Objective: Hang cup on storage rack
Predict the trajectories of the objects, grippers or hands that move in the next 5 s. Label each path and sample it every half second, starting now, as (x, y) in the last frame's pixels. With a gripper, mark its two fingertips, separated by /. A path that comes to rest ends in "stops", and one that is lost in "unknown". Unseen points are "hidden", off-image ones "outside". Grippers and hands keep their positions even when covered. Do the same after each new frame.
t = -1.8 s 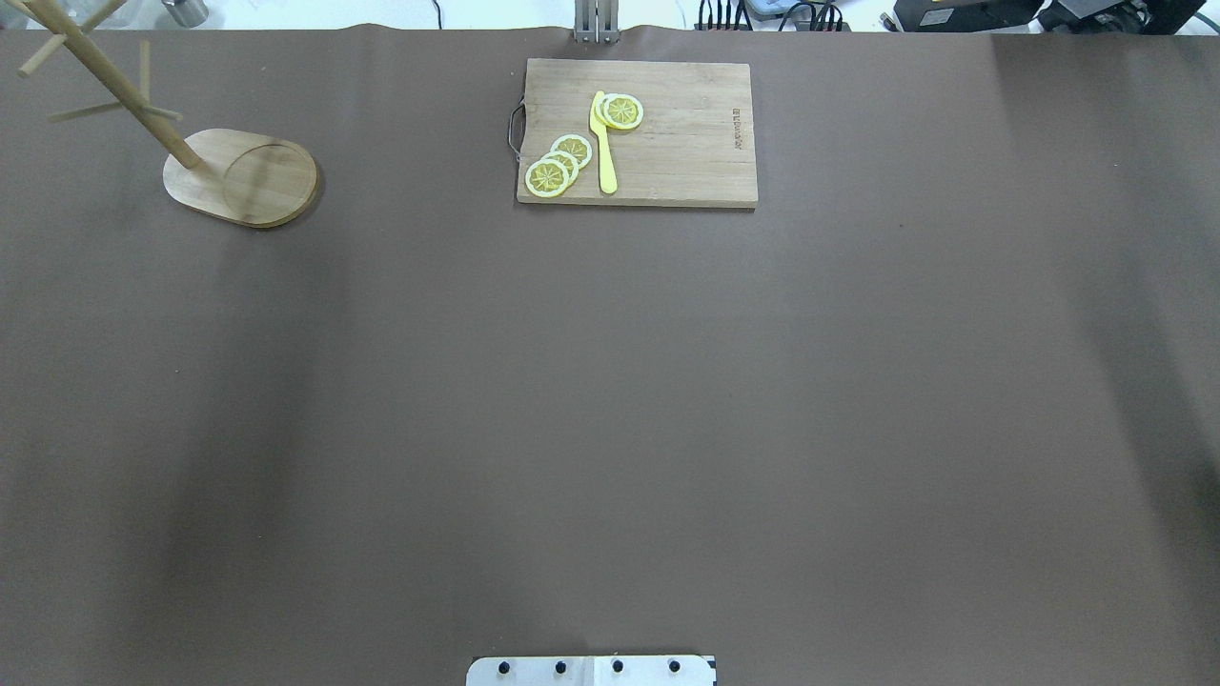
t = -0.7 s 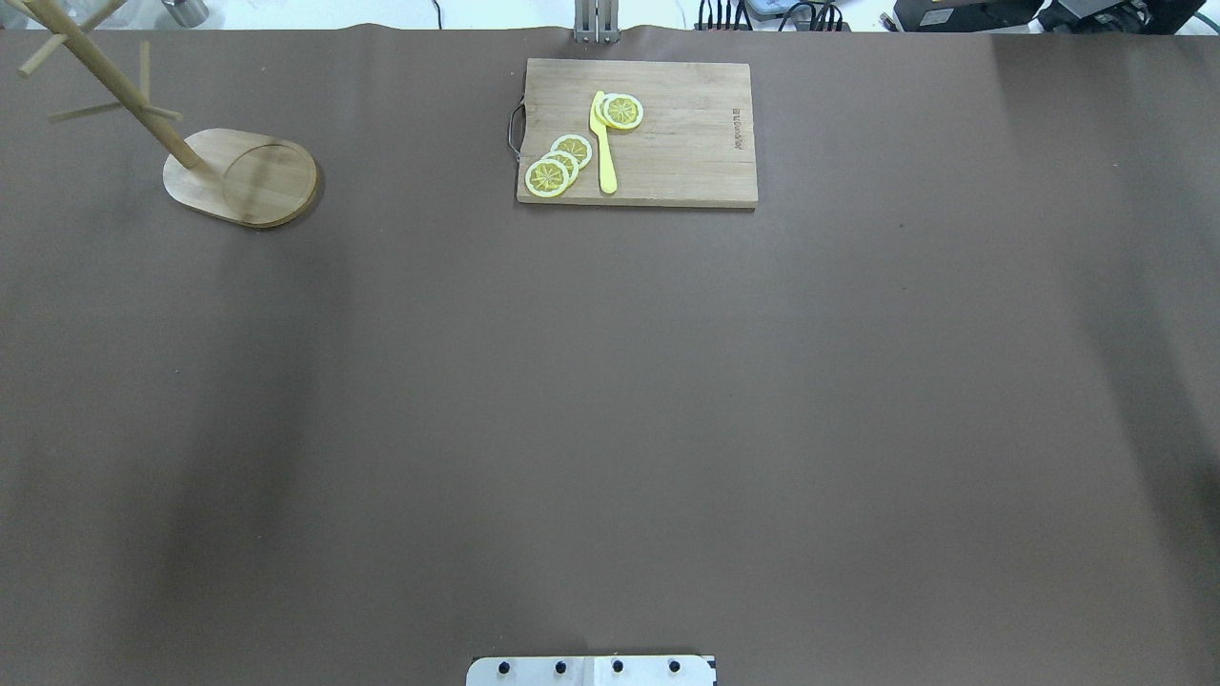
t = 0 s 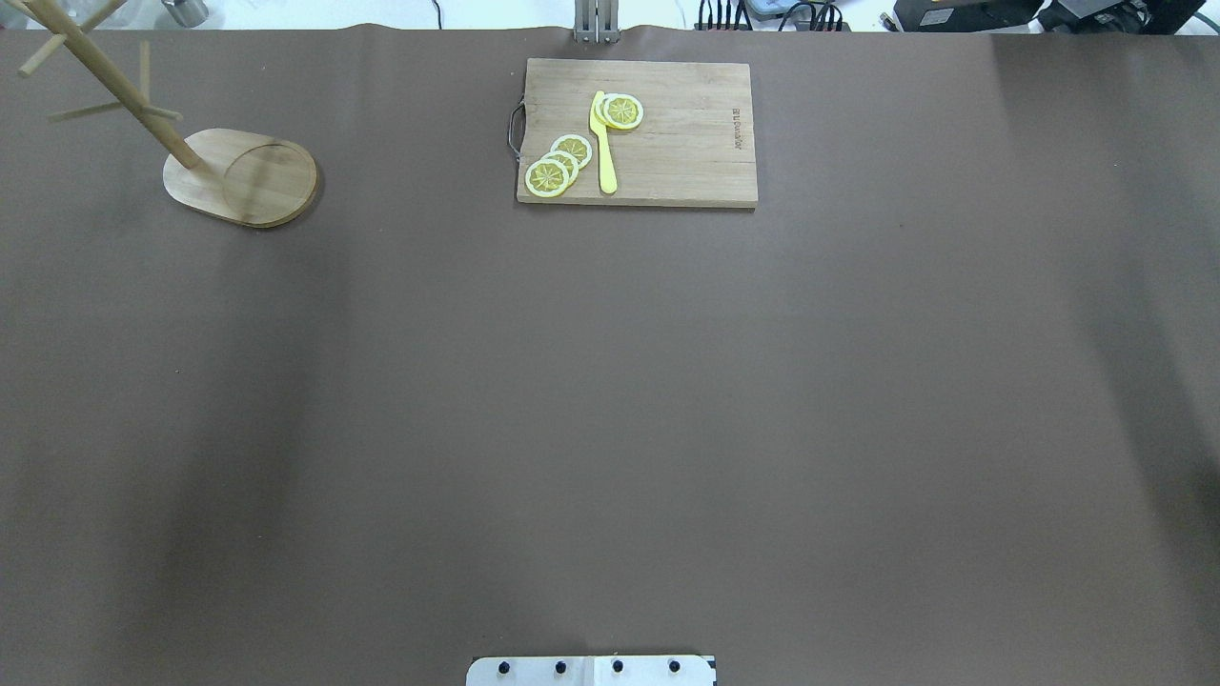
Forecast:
blue mug with yellow interior: hidden hidden hidden hidden hidden hidden hidden hidden (1205, 244) (1031, 179) (829, 131)
robot's right gripper: outside outside outside outside outside outside outside outside outside (1154, 118)/(1157, 118) (859, 102)/(861, 101)

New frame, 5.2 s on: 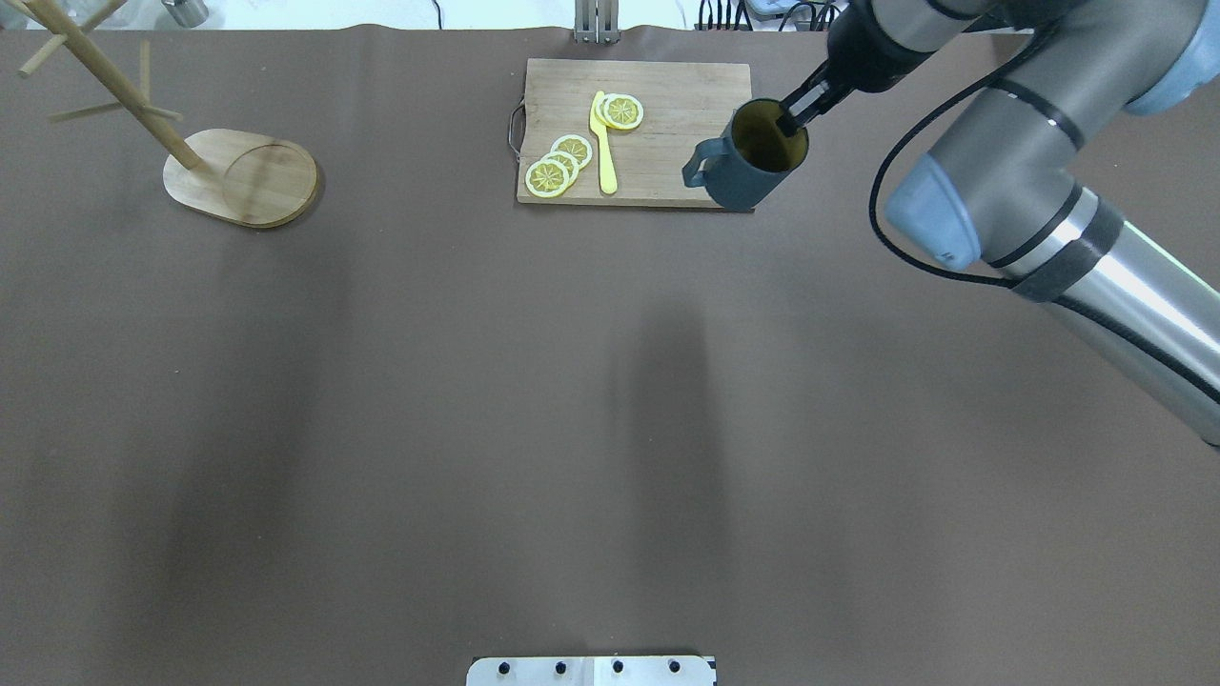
blue mug with yellow interior: (749, 156) (622, 236) (587, 287) (575, 318) (578, 347) stops
robot's right gripper: (783, 130)/(785, 128) (646, 210)/(648, 208) (609, 254)/(611, 251) (595, 282)/(597, 280) (597, 314)/(598, 311) (597, 316)/(598, 313) (588, 334)/(595, 300) (581, 329)/(595, 254) (633, 250)/(653, 176) (781, 176)/(819, 112) (895, 151)/(951, 104)

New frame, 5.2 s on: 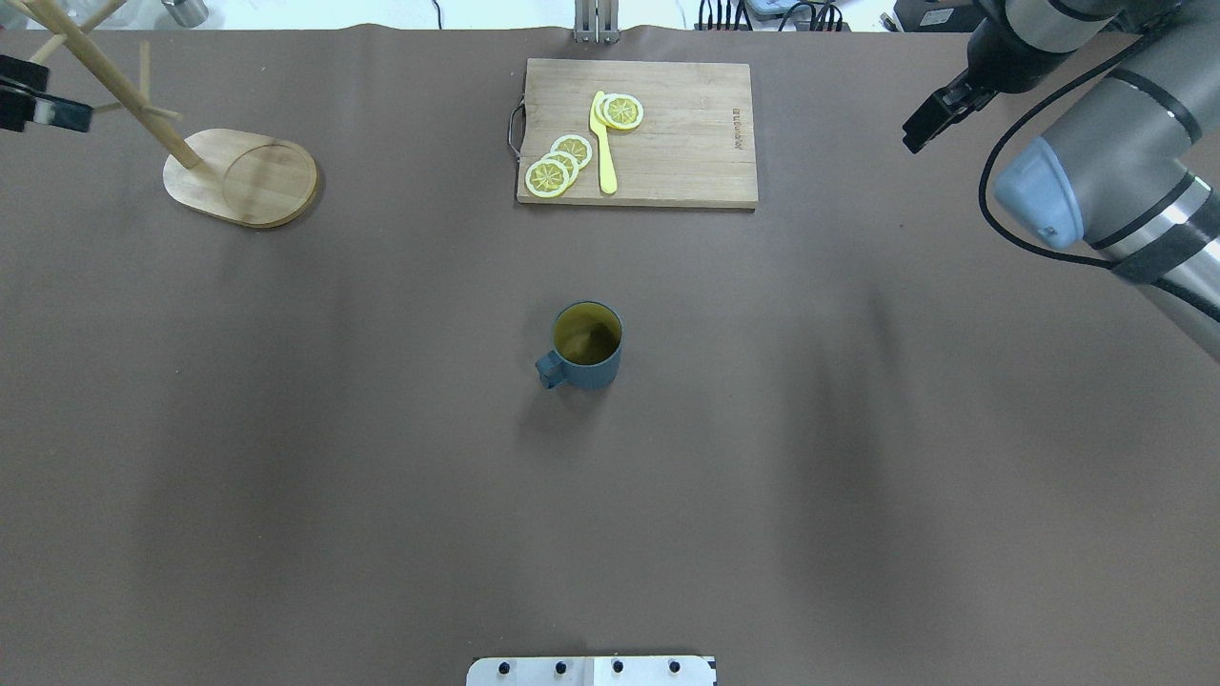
blue mug with yellow interior: (583, 347) (583, 347) (583, 347) (583, 347) (583, 347) (586, 347) (589, 341) (591, 314) (582, 235) (508, 67) (374, 11)
robot's left gripper: (51, 85)/(90, 122) (300, 192)/(335, 238) (426, 284)/(460, 329) (501, 341)/(543, 387) (511, 351)/(553, 395) (533, 359)/(574, 401) (556, 376)/(576, 396) (571, 369)/(581, 377) (570, 279)/(580, 283) (498, 116)/(504, 110) (352, 18)/(340, 2)
robot's right gripper: (916, 143)/(976, 104) (951, 143)/(1020, 124) (969, 148)/(1043, 143) (962, 150)/(1036, 151) (952, 155)/(1026, 156) (949, 157)/(1022, 157) (947, 156)/(1018, 157) (944, 154)/(1015, 155) (942, 151)/(1013, 153) stops

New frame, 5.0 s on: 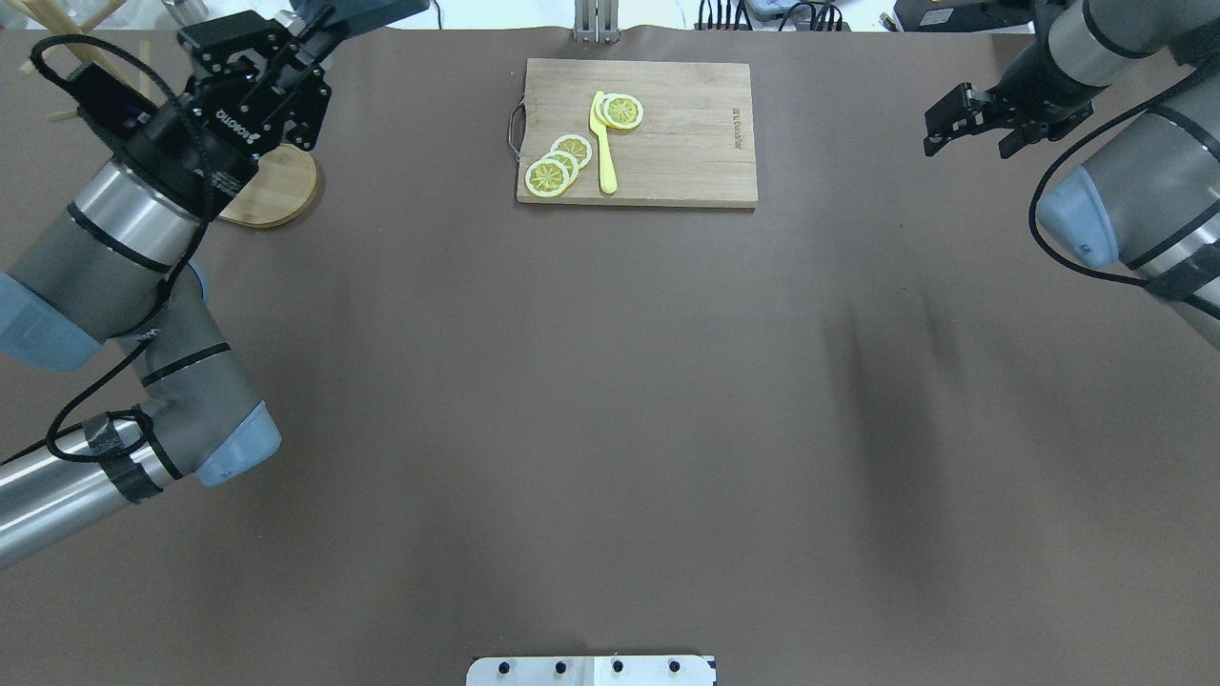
blue mug with yellow interior: (362, 6) (267, 9) (221, 7) (182, 3) (165, 2) (160, 3) (155, 4) (152, 5) stops
robot's left gripper: (336, 19)/(323, 3) (234, 13)/outside outside outside outside outside outside outside (134, 2)/outside (133, 9)/outside (132, 16)/outside
robot's right gripper: (934, 148)/(1005, 149) (914, 147)/(984, 150) (906, 150)/(976, 152) (904, 151)/(974, 153) (902, 154)/(972, 156) (898, 159)/(968, 161) (893, 162)/(963, 164) stops

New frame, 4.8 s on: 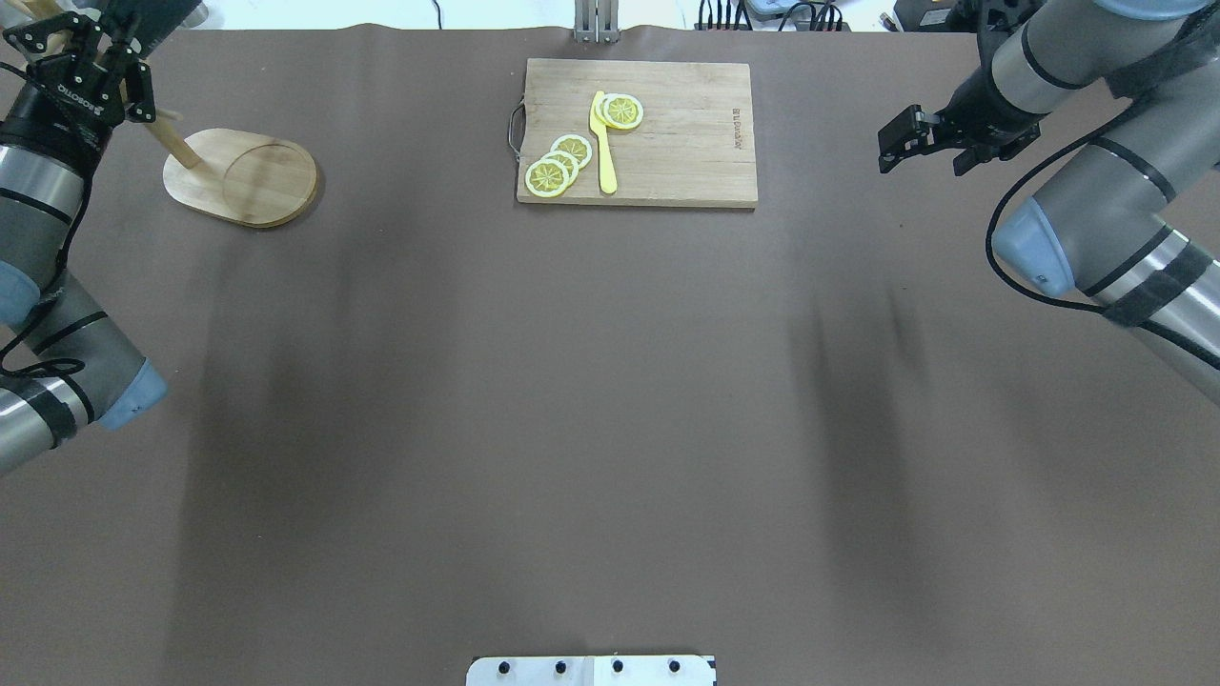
robot's left gripper: (132, 11)/outside (131, 24)/(101, 1) (142, 45)/outside (112, 41)/outside (69, 15)/outside outside outside outside outside outside outside
robot's right gripper: (889, 165)/(959, 167) (888, 166)/(958, 167) (885, 165)/(955, 168) (891, 174)/(960, 176) (953, 197)/(1023, 202) (1076, 211)/(1152, 215) outside outside outside stops

